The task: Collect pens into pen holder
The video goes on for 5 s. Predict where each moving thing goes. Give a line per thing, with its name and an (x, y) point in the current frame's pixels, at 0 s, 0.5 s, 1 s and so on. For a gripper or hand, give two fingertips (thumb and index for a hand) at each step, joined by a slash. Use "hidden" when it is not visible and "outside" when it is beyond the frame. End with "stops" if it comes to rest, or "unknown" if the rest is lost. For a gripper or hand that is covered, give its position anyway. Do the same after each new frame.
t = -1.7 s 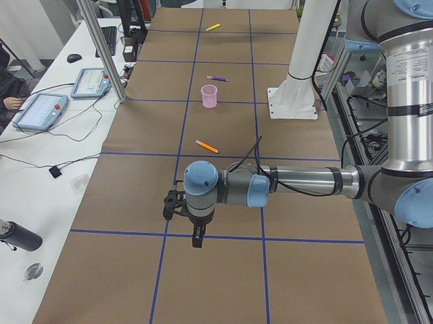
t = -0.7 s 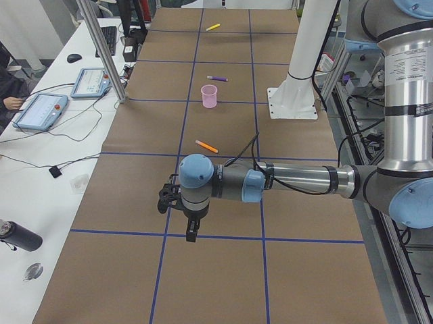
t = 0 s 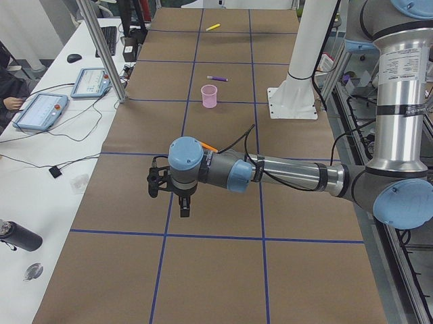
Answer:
green pen: hidden hidden (241, 173) (241, 173) (241, 173) (241, 173) (241, 173) (241, 173) (242, 173) (241, 170) (227, 153)
robot's left gripper: (184, 213)/(184, 189) (199, 192)/(190, 172) (222, 175)/(211, 160) (236, 172)/(225, 159) (241, 176)/(230, 164) (241, 179)/(230, 167) (240, 182)/(231, 171) (238, 182)/(232, 175) (237, 180)/(234, 176) (236, 179)/(234, 176) (234, 169)/(232, 166)

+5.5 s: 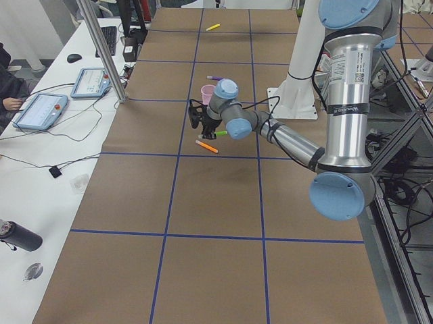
green pen: (212, 134) (202, 111) (192, 88) (182, 65) (183, 70) (185, 76) stops
robot's left gripper: (202, 134)/(202, 131) (178, 87)/(178, 84) (169, 65)/(169, 62) (172, 63)/(173, 60) (175, 69)/(176, 66) (178, 74)/(179, 71) stops
robot's right gripper: (218, 10)/(219, 6) (216, 14)/(216, 10) (215, 18)/(213, 13) (215, 23)/(210, 17) (215, 26)/(209, 20) (215, 27)/(209, 22) (214, 29)/(208, 25) (214, 31)/(209, 27) (214, 32)/(209, 29) stops

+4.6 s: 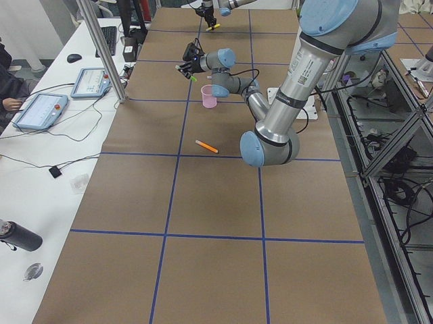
green pen: (186, 74) (186, 74) (186, 74) (192, 76) (199, 79) (201, 82) (204, 86) (205, 90) (207, 93) (208, 96) hidden
yellow pen: (213, 27) (213, 27) (213, 28) (211, 23) (209, 18) (208, 17) (207, 16) (205, 16) (201, 16) (198, 19) (201, 36)
bystander's hand: (20, 101)/(21, 105) (20, 101)/(21, 105) (20, 101)/(21, 105) (20, 101)/(21, 105) (20, 101)/(21, 105) (20, 101)/(21, 105) (20, 101)/(21, 105) (16, 93)/(16, 96) (9, 82)/(8, 81) (4, 70)/(2, 67) (6, 64)/(4, 58)
robot's left gripper: (179, 71)/(180, 68) (179, 71)/(180, 68) (179, 71)/(180, 68) (180, 71)/(182, 69) (192, 75)/(193, 73) (198, 79)/(199, 76) (198, 83)/(199, 81) (198, 84)/(200, 78) (199, 84)/(205, 71) (188, 102)/(193, 89) (185, 118)/(191, 105)
robot's right gripper: (214, 32)/(210, 30) (213, 32)/(211, 30) (213, 32)/(211, 31) (210, 27)/(209, 27) (207, 22)/(206, 21) (205, 20)/(205, 20) (205, 20)/(205, 19) (204, 19)/(204, 18) (199, 13)/(199, 12) (195, 23)/(195, 22) (198, 43)/(199, 43)

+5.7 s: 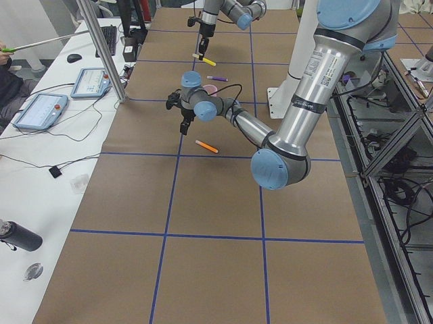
orange pen: (207, 146) (207, 146) (207, 146) (207, 146) (207, 146) (207, 146) (207, 146) (210, 141) (212, 137) (213, 133) (210, 128)
yellow pen: (204, 59) (203, 65) (202, 70) (202, 71) (203, 71) (203, 72) (203, 72) (202, 72) (202, 72) (202, 72) hidden
bystander's hand: (9, 55)/(5, 47) (9, 55)/(5, 47) (9, 55)/(5, 47) (6, 52)/(3, 46) (4, 49)/(2, 45) (3, 47)/(1, 45) outside outside outside (19, 95)/(20, 99) (19, 95)/(20, 99)
robot's left gripper: (185, 134)/(192, 122) (184, 139)/(190, 126) (185, 142)/(192, 129) (191, 145)/(198, 133) (194, 148)/(200, 136) (197, 150)/(202, 139) (201, 150)/(206, 140) (203, 149)/(207, 141) (206, 146)/(207, 143) (210, 134)/(211, 132) (207, 132)/(208, 129)
robot's right gripper: (201, 62)/(201, 61) (198, 70)/(198, 69) (199, 72)/(198, 71) (200, 73)/(200, 72) (200, 73)/(200, 72) (200, 73)/(200, 72) (200, 73)/(200, 72) (200, 73)/(200, 72) (200, 73)/(200, 72) (198, 74)/(198, 73) (201, 81)/(201, 80)

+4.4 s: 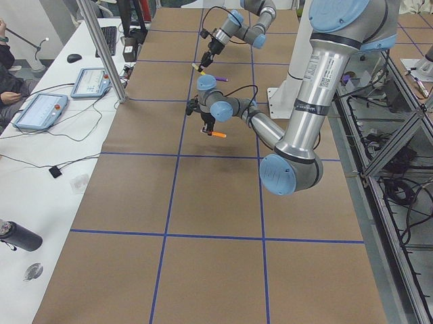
orange pen: (214, 134) (210, 129) (207, 123) (204, 118) (195, 96) (186, 73) (191, 70) (196, 68) stops
yellow pen: (202, 72) hidden hidden hidden hidden (208, 95) stops
robot's left gripper: (210, 135)/(211, 133) (207, 132)/(208, 130) (206, 132)/(207, 129) (200, 120)/(201, 118) (187, 89)/(188, 86) (183, 74)/(184, 71) (190, 68)/(191, 65) stops
robot's right gripper: (199, 73)/(198, 72) (200, 80)/(200, 79) (202, 83)/(202, 81) (203, 81)/(201, 76) (201, 76)/(201, 71) (203, 73)/(205, 65) (207, 76)/(210, 68) (210, 80)/(213, 72) (213, 81)/(216, 75) stops

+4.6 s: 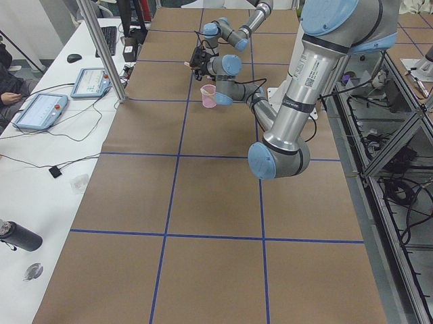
orange pen: (197, 69) (197, 69) (197, 70) (197, 71) (198, 75) (198, 78) (200, 83) (204, 87) (206, 91) (208, 93) (209, 96)
purple pen: (217, 78) hidden hidden hidden hidden (196, 56) (190, 51) (185, 47) hidden hidden hidden
robot's left gripper: (193, 69)/(194, 66) (193, 70)/(194, 67) (193, 70)/(194, 67) (194, 72)/(195, 69) (195, 74)/(196, 72) (193, 78)/(194, 76) (195, 81)/(196, 78) (196, 82)/(198, 79) (197, 83)/(201, 71) (192, 75)/(196, 61) (175, 87)/(180, 71)
robot's right gripper: (215, 82)/(217, 77) (215, 82)/(216, 78) (215, 80)/(216, 79) (209, 72)/(210, 71) (201, 66)/(202, 65) (194, 60)/(194, 59) (187, 53)/(187, 52) (181, 48)/(181, 48) (178, 46)/(178, 45) (178, 46)/(178, 46) (184, 54)/(184, 53)

